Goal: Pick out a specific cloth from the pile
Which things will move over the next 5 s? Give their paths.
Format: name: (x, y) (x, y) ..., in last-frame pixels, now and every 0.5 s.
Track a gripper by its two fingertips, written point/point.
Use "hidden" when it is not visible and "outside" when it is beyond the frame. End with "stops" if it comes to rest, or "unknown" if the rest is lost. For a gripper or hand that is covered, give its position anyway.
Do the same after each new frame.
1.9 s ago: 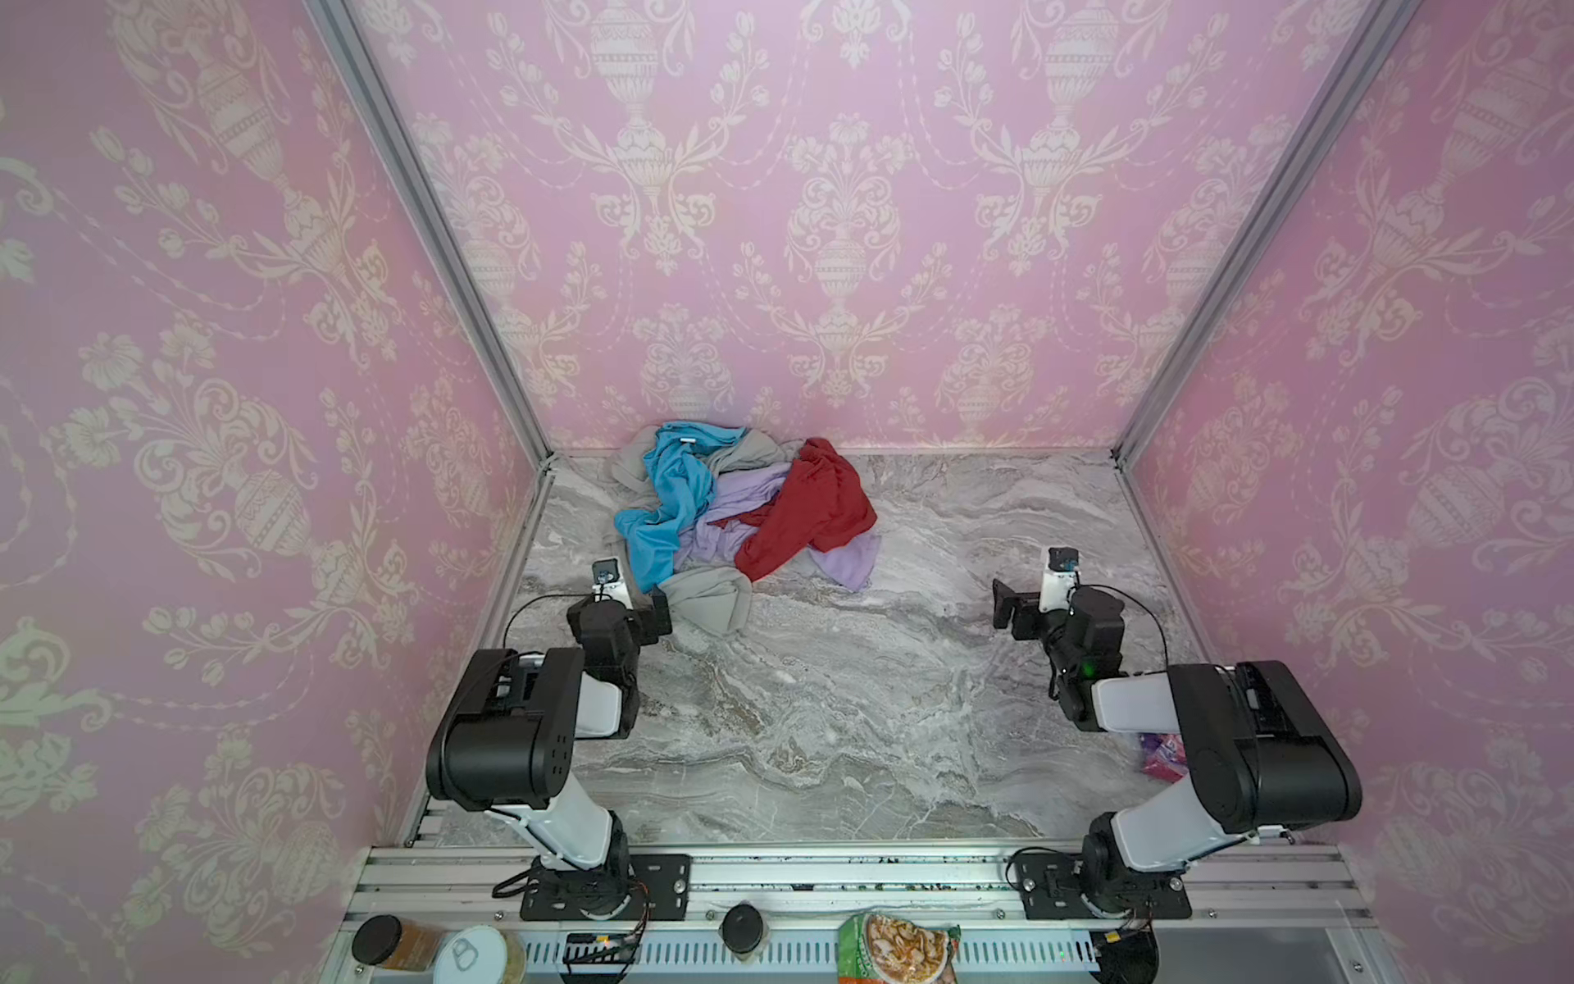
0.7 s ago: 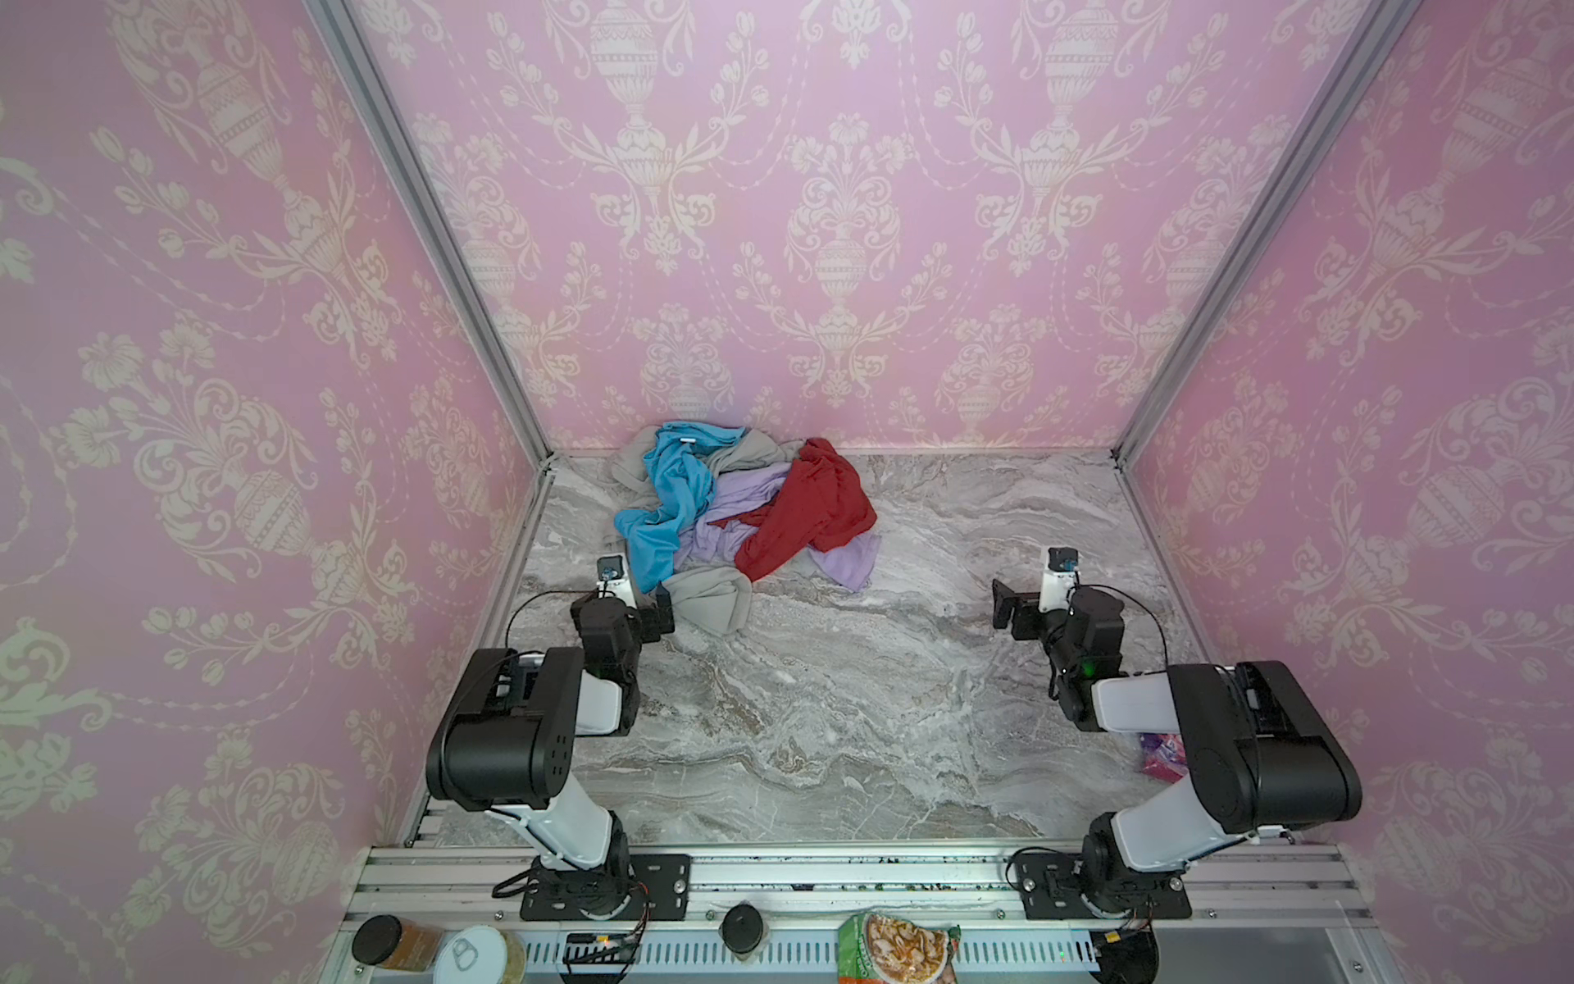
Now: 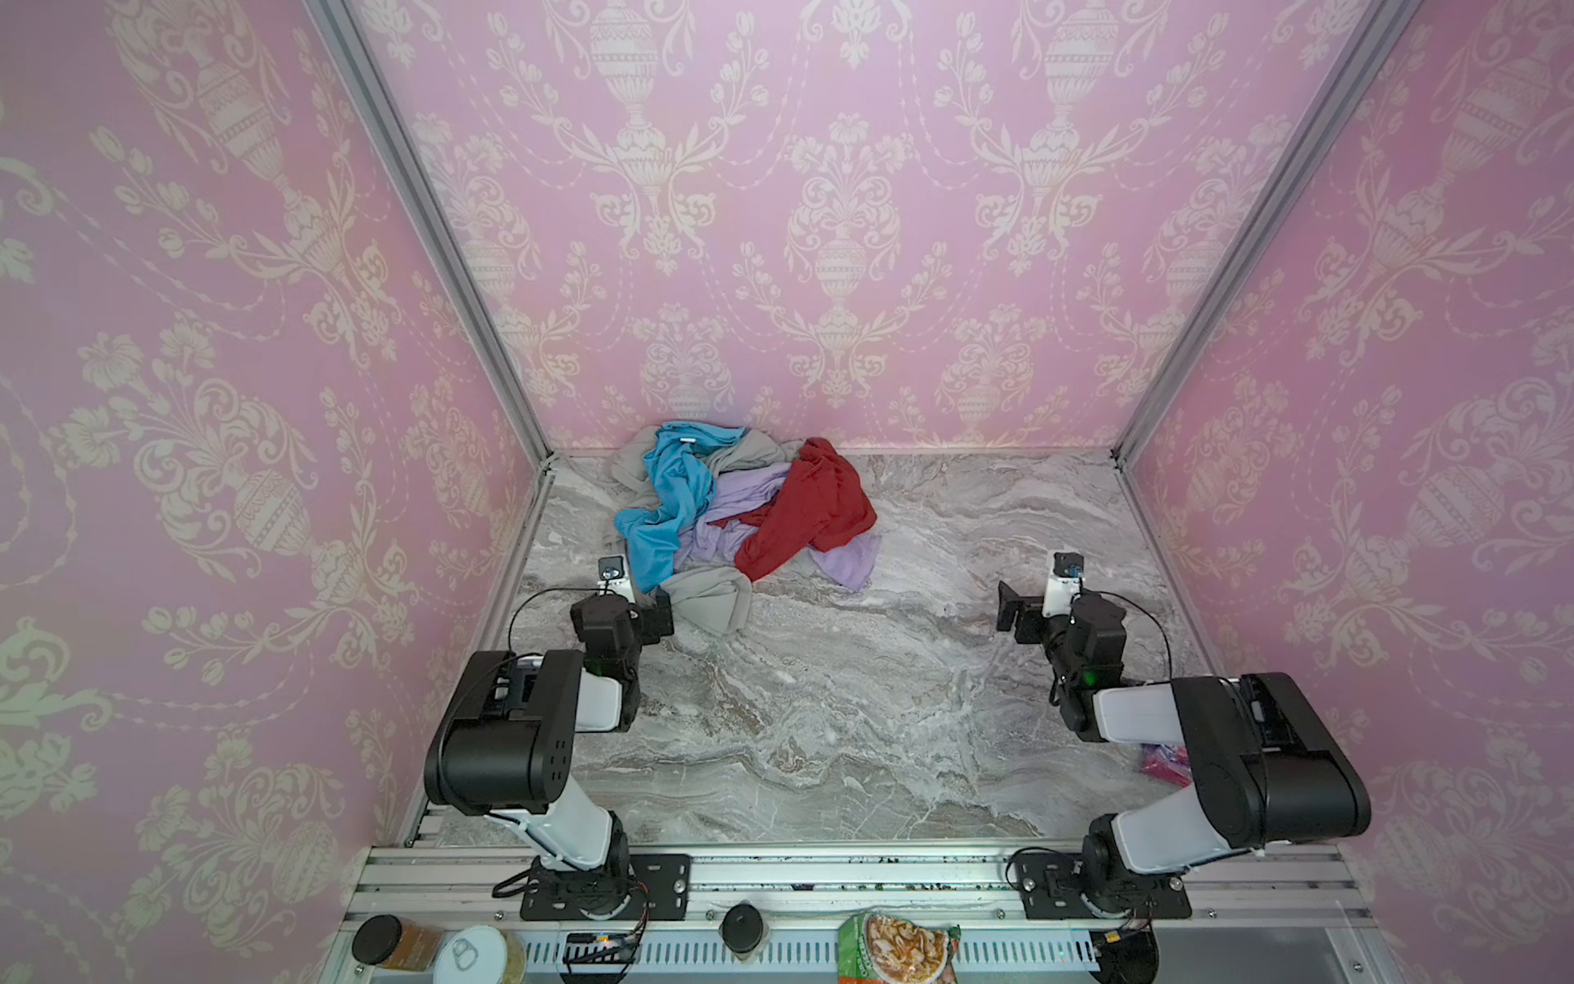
lavender cloth: (767, 526) (767, 526) (767, 526) (767, 526) (767, 526) (767, 526) (767, 526) (767, 526) (767, 524) (761, 496) (752, 497)
red cloth: (809, 507) (809, 507) (809, 507) (809, 507) (809, 507) (809, 507) (809, 507) (809, 507) (809, 507) (786, 475) (778, 473)
robot's left gripper: (598, 597)/(658, 590) (587, 589)/(648, 579) (575, 544)/(642, 529) (665, 533)/(726, 536) (677, 544)/(736, 549) (680, 550)/(738, 555) (679, 551)/(737, 556) (680, 554)/(737, 559) (682, 556)/(739, 561) (681, 555)/(739, 558) (655, 506)/(718, 505)
robot's right gripper: (1001, 585)/(1060, 584) (1024, 573)/(1089, 579) (1028, 536)/(1095, 543) (911, 522)/(967, 510) (848, 557)/(893, 545) (840, 562)/(881, 554) (834, 574)/(869, 566) (842, 572)/(856, 570) (849, 570)/(851, 570) (805, 422)/(807, 421) (735, 386)/(737, 386)

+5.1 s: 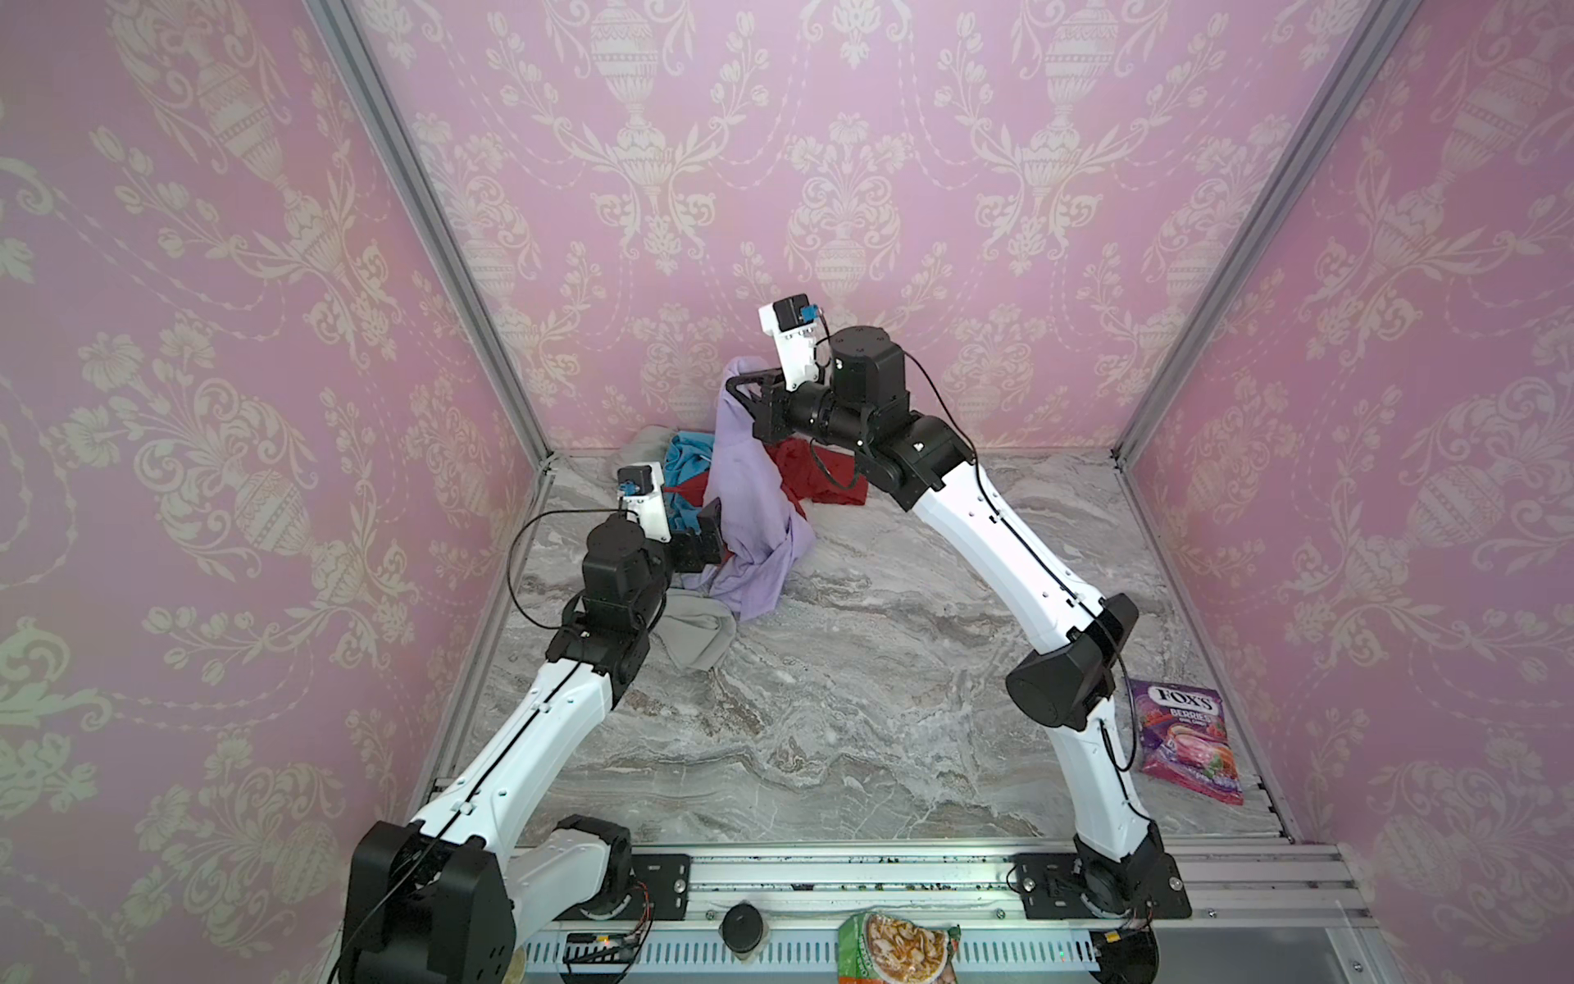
lavender cloth: (750, 499) (750, 492) (755, 490) (749, 451) (688, 426) (648, 412) (659, 418) (691, 429) (751, 433) (750, 449) (794, 457)
red cloth: (777, 475) (782, 480) (780, 482) (763, 484) (764, 479) (756, 483) (727, 507) stops
robot's left gripper: (656, 503)/(719, 503) (701, 488)/(751, 493) (735, 440)/(738, 441) (717, 363)/(719, 363) (622, 327)/(626, 326) (593, 262)/(596, 261) (610, 273)/(613, 272) (688, 335)/(691, 335) (721, 350)/(723, 350) (714, 366)/(716, 366) (685, 411)/(710, 408)
robot's right gripper: (729, 383)/(730, 382) (719, 379)/(720, 379) (786, 385)/(795, 384) (801, 463)/(845, 445) (803, 478)/(847, 457) (789, 485)/(833, 458) (771, 491)/(813, 460) (718, 501)/(757, 462) (730, 465)/(785, 443) (766, 445)/(769, 444) (814, 436)/(816, 435)

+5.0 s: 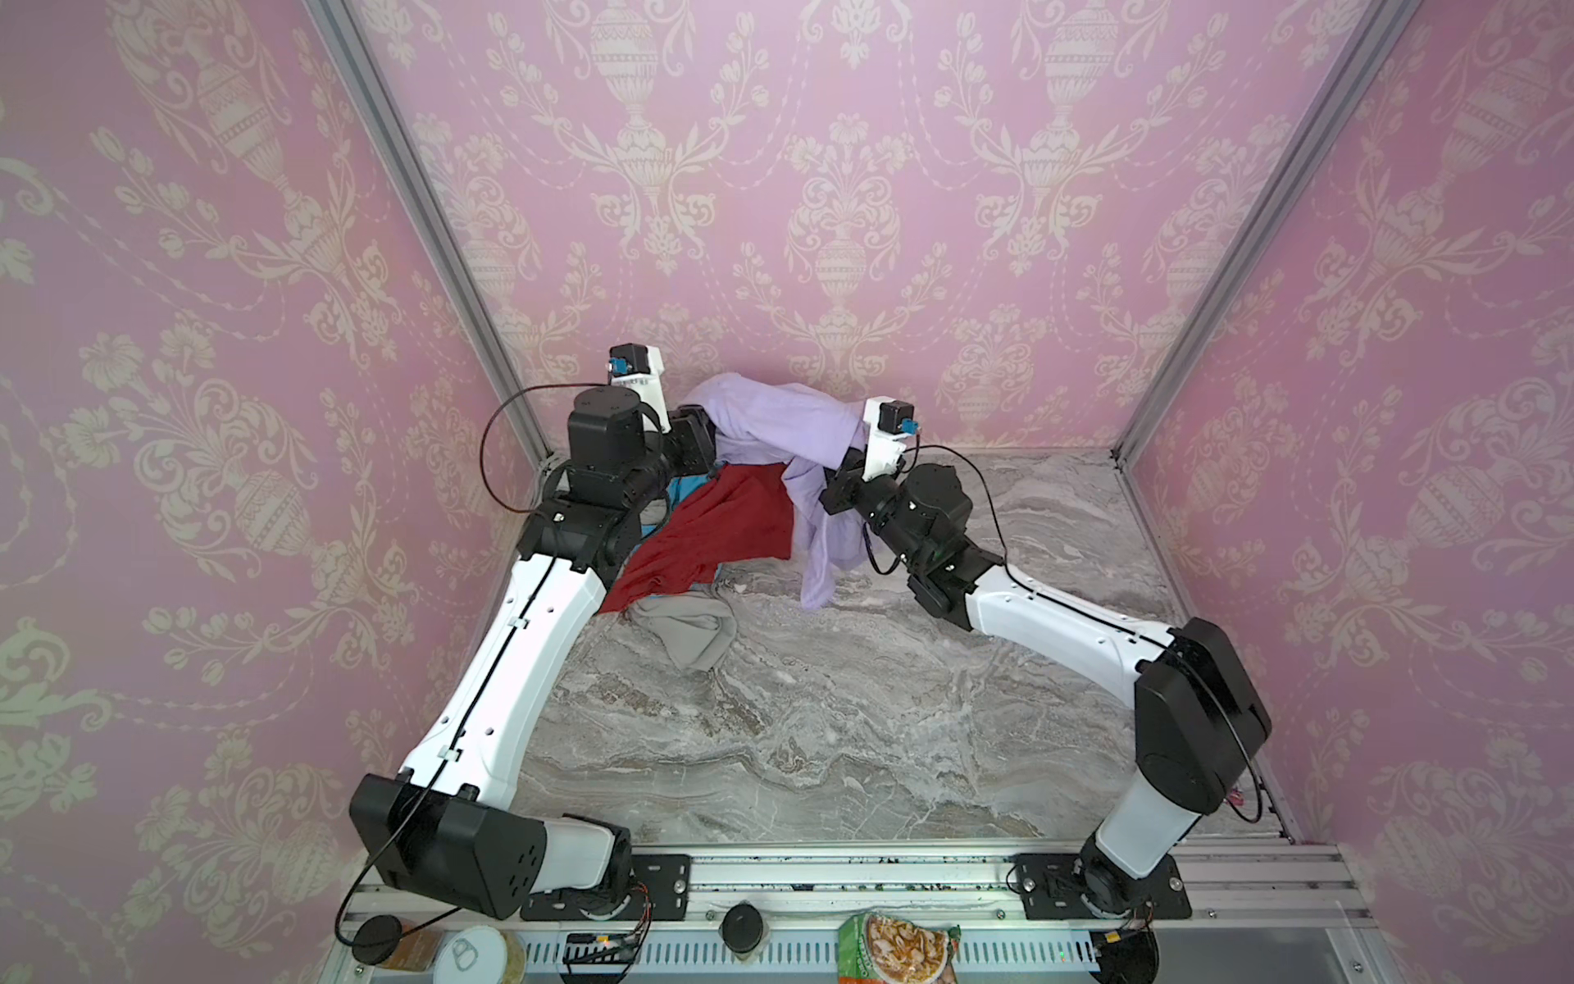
lavender cloth: (797, 458) (856, 485) (910, 493) (984, 487) (1011, 502) (1040, 514) (1086, 514) (1068, 532) (1059, 539) stops
robot's left gripper: (684, 416)/(715, 412) (723, 467)/(779, 470) (800, 502)/(846, 531) (805, 529)/(850, 562) (805, 535)/(849, 568) (804, 537)/(848, 570) (803, 536)/(847, 569) (802, 536)/(847, 569) (800, 535)/(845, 567) (796, 536)/(842, 568) (778, 533)/(827, 563)
robot's right gripper: (817, 435)/(819, 434) (871, 436)/(873, 436) (911, 443)/(913, 443) (1003, 427)/(1006, 428) (1063, 451)/(1066, 452) (1117, 480)/(1119, 481) (1160, 459)/(1163, 460) (1087, 485)/(1089, 486) (1050, 490)/(1052, 491) (1041, 496)/(1043, 497) (1048, 488)/(1065, 494)

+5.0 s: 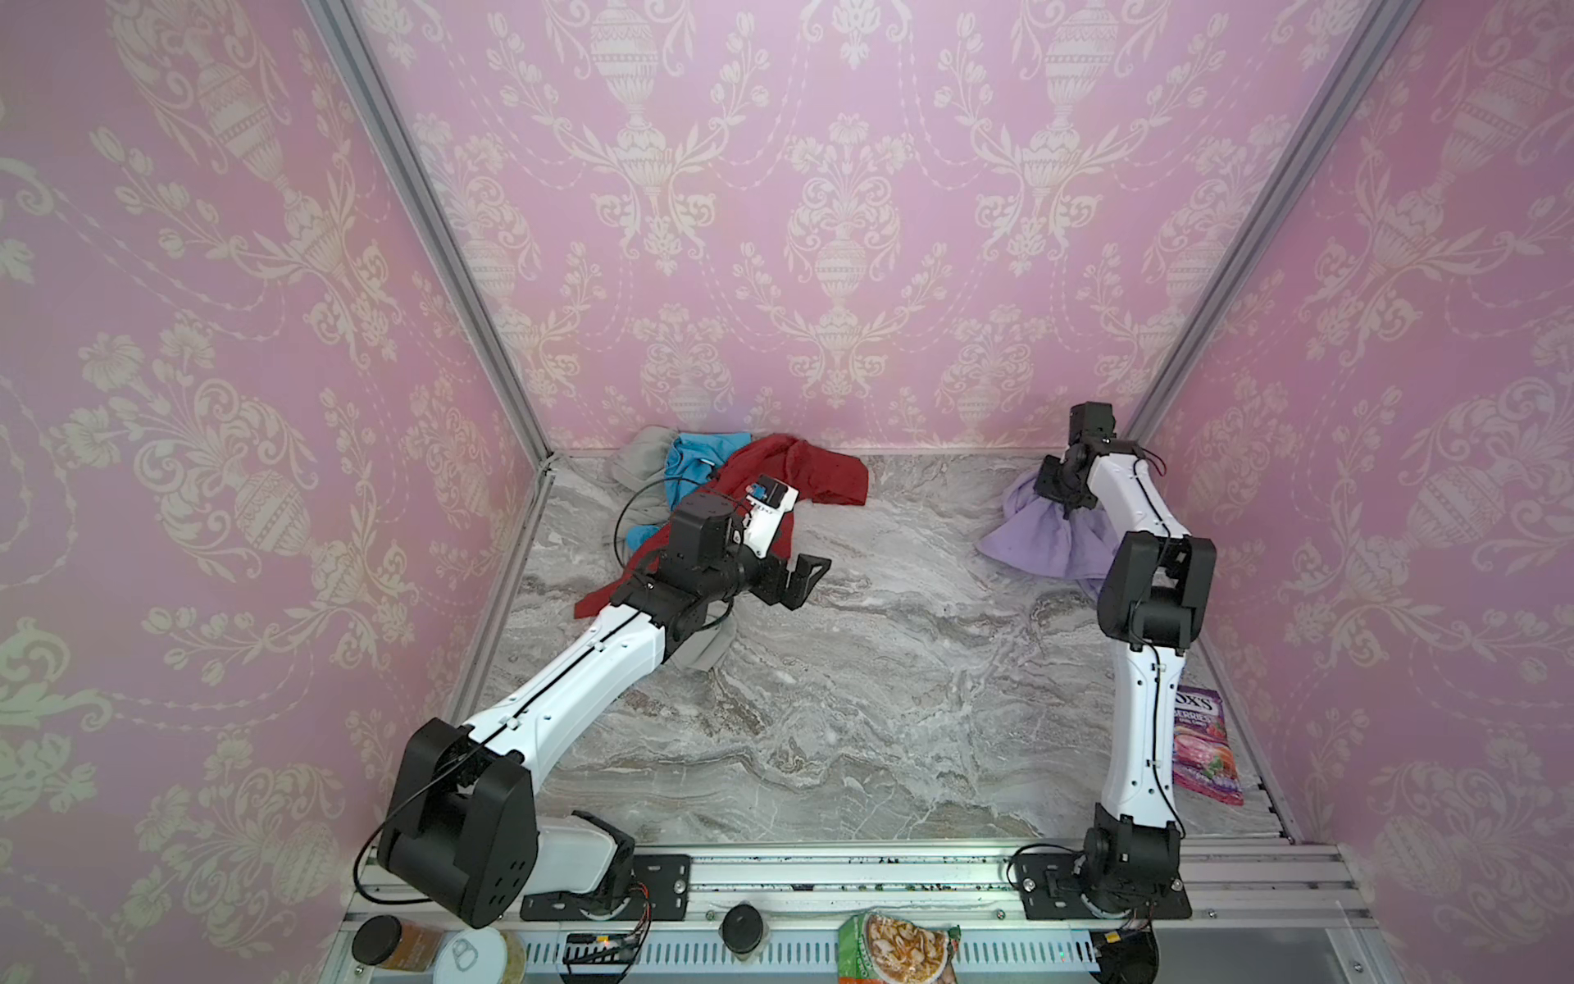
robot's left gripper: (779, 534)/(828, 564) (764, 530)/(814, 558) (724, 517)/(780, 538) (619, 504)/(681, 501) (600, 507)/(663, 497) (593, 563)/(656, 553) (590, 601)/(652, 590) stops
robot's right gripper: (1048, 490)/(1062, 495) (1050, 464)/(1101, 479) (1057, 441)/(1116, 459) (1046, 450)/(1115, 460) (1025, 530)/(1091, 534) (1020, 555)/(1086, 557) (1024, 565)/(1086, 568) (1014, 578)/(1074, 582) (1009, 588)/(1068, 591) (997, 580)/(1054, 579) (992, 582)/(1048, 579)

